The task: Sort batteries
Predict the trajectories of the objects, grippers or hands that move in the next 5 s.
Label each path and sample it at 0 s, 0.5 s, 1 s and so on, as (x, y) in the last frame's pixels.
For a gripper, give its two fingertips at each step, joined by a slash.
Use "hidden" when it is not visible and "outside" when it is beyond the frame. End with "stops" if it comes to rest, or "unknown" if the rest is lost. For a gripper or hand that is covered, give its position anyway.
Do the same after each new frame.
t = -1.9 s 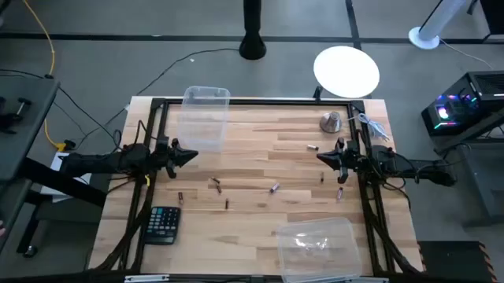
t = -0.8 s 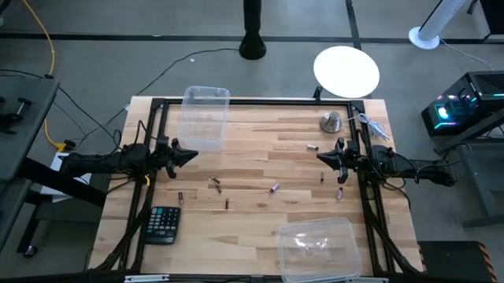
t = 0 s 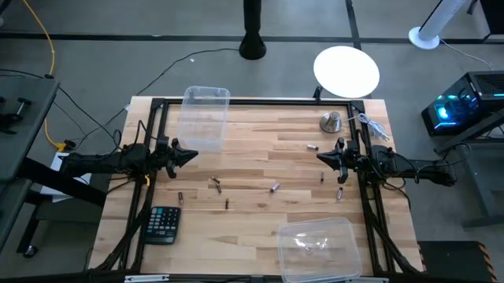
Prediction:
clear plastic container: (319, 250) (319, 250) (319, 250) (319, 250) (319, 250) (319, 250) (319, 248) (309, 219) (285, 149) (273, 122) (275, 124)
robot's right gripper: (317, 156)/(317, 156) (317, 156)/(317, 156) (317, 155)/(317, 155) (359, 132)/(359, 132) (332, 199)/(332, 199) (312, 228)/(310, 217) (304, 229)/(301, 216) (299, 203)/(299, 201) (284, 107)/(284, 106) (278, 107)/(281, 105) (286, 76)/(290, 71)

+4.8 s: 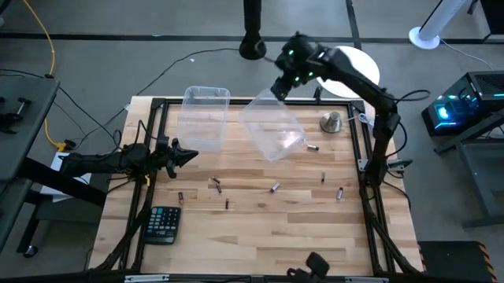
clear plastic container: (272, 125) (280, 123) (287, 120) (287, 122) stops
silver battery: (313, 147) (313, 147) (313, 147) (313, 151) (314, 159) hidden hidden hidden hidden hidden hidden
thin dark battery: (322, 178) (322, 178) (322, 178) (322, 178) (322, 178) hidden hidden hidden hidden hidden (337, 177)
robot's right gripper: (275, 87)/(279, 83) (299, 115)/(302, 110) (298, 133)/(298, 133) (282, 143)/(282, 143) (254, 135)/(254, 135) (298, 172)/(298, 172) (316, 182)/(318, 177) (315, 179)/(316, 171) (317, 179)/(319, 173) (309, 174)/(310, 173) (289, 129)/(291, 125)

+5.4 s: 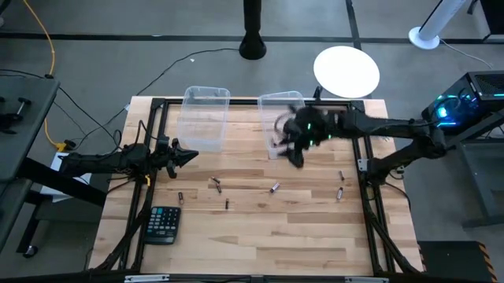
silver and purple battery: (274, 188) hidden hidden hidden hidden (286, 147) (288, 152) stops
silver and purple battery: (339, 193) (339, 193) (339, 193) (339, 193) (339, 193) (339, 193) (339, 193) (339, 193) hidden hidden (274, 129)
robot's right gripper: (277, 155)/(279, 146) (275, 196)/(270, 187) (277, 195)/(272, 188) (260, 159)/(260, 158) (284, 122)/(285, 119) (306, 156)/(311, 148) (336, 192)/(346, 191) (334, 193)/(343, 194) (322, 159)/(323, 159) (290, 124)/(293, 124) (320, 143)/(328, 139)

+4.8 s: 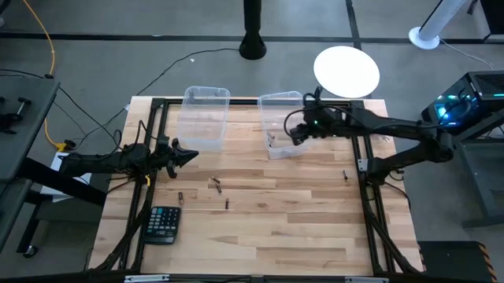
silver and purple battery: (272, 136) (277, 119) (279, 118) (279, 116) stops
robot's right gripper: (293, 129)/(300, 126) (336, 162)/(345, 159) (335, 169)/(343, 167) (339, 174)/(346, 169) (342, 178)/(347, 172) (341, 182)/(345, 176) (343, 181)/(343, 180) (333, 200)/(333, 200) (278, 135)/(278, 134) (279, 112)/(284, 109) (282, 99)/(290, 92)

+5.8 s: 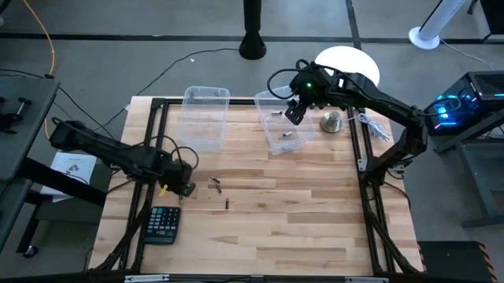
robot's left gripper: (178, 191)/(183, 193) (176, 195)/(183, 195) (182, 196)/(185, 197) (201, 142)/(202, 142) (201, 118)/(206, 122) (203, 162)/(203, 173) (220, 179)/(215, 189) (219, 189)/(216, 194) (224, 166)/(224, 167) (210, 118)/(212, 122) (215, 148)/(215, 159)

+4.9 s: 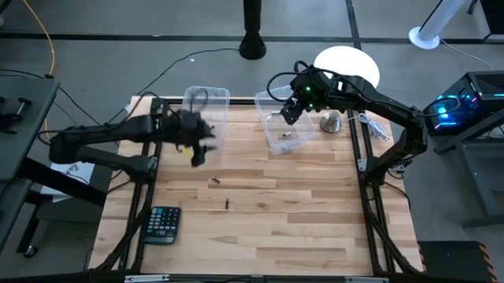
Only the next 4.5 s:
black and copper battery: (215, 180) hidden hidden hidden hidden hidden hidden hidden (210, 133) (210, 133)
robot's left gripper: (215, 137)/(217, 147) (219, 170)/(216, 180) (216, 179)/(213, 187) (219, 178)/(219, 178) (208, 120)/(208, 120) (203, 109)/(208, 115) (219, 145)/(220, 154) (226, 178)/(223, 188) (228, 183)/(222, 191) (232, 202)/(225, 207)
robot's right gripper: (284, 105)/(293, 98) (284, 105)/(293, 98) (284, 105)/(293, 98) (285, 106)/(293, 98) (284, 105)/(293, 98) (284, 105)/(293, 98) (284, 105)/(293, 98) (284, 105)/(293, 98) (283, 119)/(291, 113) (287, 141)/(295, 134)

